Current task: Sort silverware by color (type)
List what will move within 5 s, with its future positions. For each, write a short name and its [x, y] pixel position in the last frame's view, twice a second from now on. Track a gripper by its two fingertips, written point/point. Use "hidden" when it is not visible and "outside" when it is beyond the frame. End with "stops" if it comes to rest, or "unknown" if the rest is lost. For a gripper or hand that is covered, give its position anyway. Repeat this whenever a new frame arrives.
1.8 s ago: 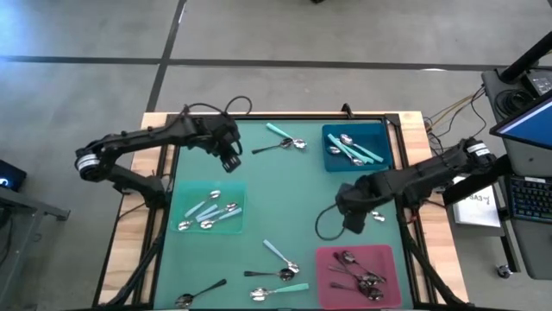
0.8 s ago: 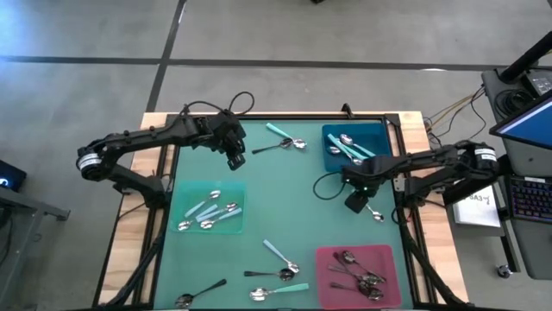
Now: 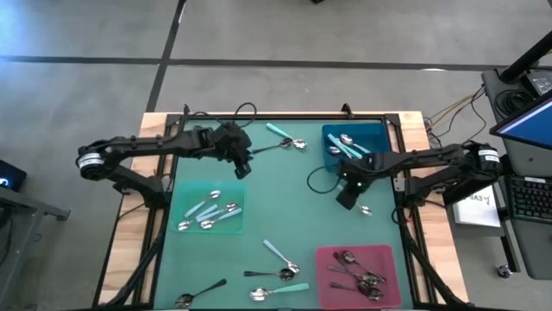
light blue handled spoon: [355, 198] [321, 172] [302, 160] [288, 157] [275, 158] [273, 158] [272, 158] [262, 160] [219, 187] [195, 213] [195, 212]
robot's left gripper: [251, 154]/[252, 158] [266, 153]/[267, 156] [270, 154]/[272, 160] [273, 150]/[275, 158] [271, 149]/[273, 156] [271, 150]/[272, 152] [270, 149]/[271, 150] [264, 154]/[265, 155] [236, 183]/[236, 184] [211, 195]/[213, 200] [229, 192]/[232, 200]
robot's right gripper: [345, 195]/[346, 195] [307, 170]/[307, 169] [298, 157]/[298, 156] [283, 156]/[283, 154] [266, 155]/[266, 154] [268, 155]/[268, 154] [276, 163]/[278, 153] [301, 162]/[304, 151] [307, 162]/[311, 152] [305, 163]/[310, 153] [298, 161]/[302, 152]

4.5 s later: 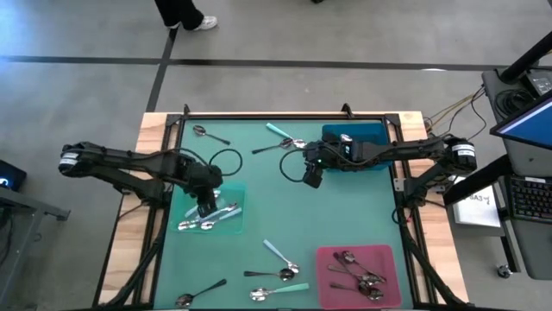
mint green handled spoon: [286, 136] [286, 136] [286, 136] [287, 135] [287, 134] [292, 135] [309, 134] [331, 137] [345, 145] [362, 155] [364, 156]
robot's left gripper: [211, 195]/[213, 200] [229, 192]/[232, 200] [232, 191]/[234, 199] [233, 191]/[235, 199] [233, 191]/[235, 199] [233, 191]/[235, 199] [234, 184]/[237, 192] [235, 179]/[238, 186] [235, 178]/[238, 186] [235, 183]/[238, 191] [236, 183]/[239, 191]
robot's right gripper: [305, 163]/[310, 153] [298, 161]/[302, 152] [290, 144]/[296, 137] [280, 131]/[286, 125] [280, 132]/[286, 126] [282, 135]/[283, 134] [288, 132]/[289, 130] [330, 140]/[331, 139] [344, 147]/[347, 144] [334, 146]/[340, 139] [295, 154]/[298, 145]

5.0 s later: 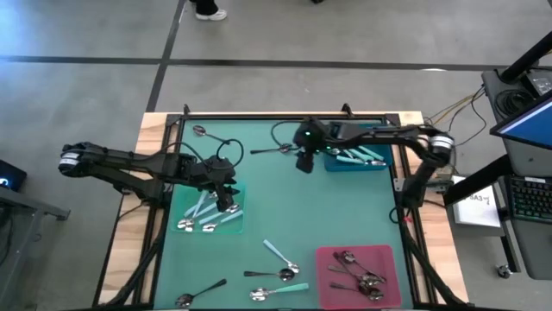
black metal spoon: [272, 149] [272, 149] [272, 149] [272, 150] [277, 146] [291, 143] [311, 165] [324, 219] [340, 252] [349, 265] [352, 268]
robot's left gripper: [236, 183]/[239, 191] [233, 184]/[236, 192] [233, 184]/[235, 192] [233, 184]/[235, 192] [231, 184]/[234, 192] [245, 173]/[249, 179] [242, 156]/[248, 162] [235, 142]/[242, 147] [235, 141]/[242, 147] [244, 153]/[249, 158] [254, 190]/[254, 198]
robot's right gripper: [295, 154]/[298, 145] [279, 152]/[281, 144] [275, 152]/[276, 144] [276, 154]/[276, 153] [280, 147]/[280, 147] [295, 141]/[295, 141] [315, 163]/[315, 163] [329, 222]/[329, 222] [351, 264]/[351, 264] [355, 275]/[356, 272] [327, 253]/[329, 248]

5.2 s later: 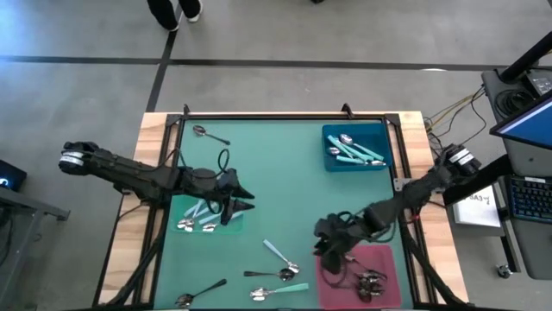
light blue handled spoon: [281, 257] [281, 257] [281, 257] [283, 250] [287, 228] [288, 182] [271, 171] [261, 175] [255, 176] [250, 177] [232, 206]
robot's left gripper: [254, 198]/[254, 206] [252, 197]/[251, 206] [245, 190]/[245, 199] [236, 183]/[236, 193] [224, 181]/[225, 190] [243, 182]/[244, 191] [245, 176]/[247, 183] [248, 167]/[251, 175] [252, 171]/[253, 173] [250, 169]/[250, 170] [232, 194]/[232, 194]
robot's right gripper: [314, 255]/[315, 250] [289, 263]/[290, 255] [281, 258]/[283, 251] [286, 250]/[286, 249] [291, 223]/[291, 222] [293, 182]/[293, 182] [269, 169]/[269, 169] [263, 176]/[263, 175] [261, 177]/[261, 176] [265, 181]/[266, 172] [276, 200]/[279, 192]

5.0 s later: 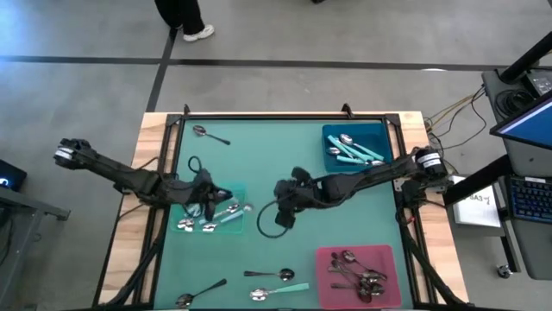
light blue handled spoon: [232, 206] [208, 217] [203, 222] stops
black metal spoon: [270, 274] [270, 274] [270, 274] [270, 274] [271, 272] [286, 268] [321, 263] [341, 272] [336, 275] stops
robot's left gripper: [232, 194]/[232, 194] [211, 204]/[211, 205] [201, 202]/[201, 207] [201, 200]/[202, 207] [201, 200]/[202, 207] [202, 200]/[202, 207] [207, 202]/[209, 209] [213, 240]/[211, 246] [199, 268]/[198, 276] [202, 281]/[201, 290] [205, 283]/[205, 292]
robot's right gripper: [276, 200]/[279, 192] [272, 243]/[273, 235] [273, 272]/[273, 265] [272, 279]/[272, 273] [273, 272]/[273, 271] [276, 259]/[276, 259] [326, 264]/[326, 264] [346, 274]/[347, 272] [344, 275]/[346, 266] stops

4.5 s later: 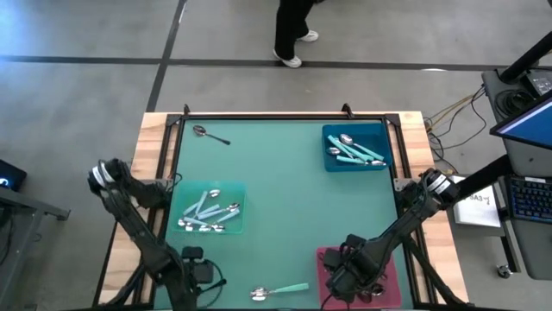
black metal spoon: [200, 293] [201, 292] [202, 292] [216, 274] [232, 246] [242, 231] [247, 222] [251, 217] [272, 210] [297, 216] [298, 218]
robot's left gripper: [202, 282]/[202, 291] [205, 283]/[205, 292] [204, 289]/[205, 289] [224, 273]/[224, 273] [240, 234]/[240, 234] [249, 224]/[249, 224] [252, 219]/[252, 219] [256, 214]/[256, 214] [256, 213]/[259, 217] [257, 232]/[260, 239] [254, 243]/[256, 249]
robot's right gripper: [343, 276]/[345, 267] [343, 276]/[345, 268] [343, 277]/[345, 270] [322, 277]/[324, 270] [269, 251]/[271, 243] [254, 222]/[258, 211] [251, 208]/[256, 198] [253, 202]/[254, 200] [268, 194]/[268, 194] [296, 225]/[296, 225] [300, 231]/[300, 226]

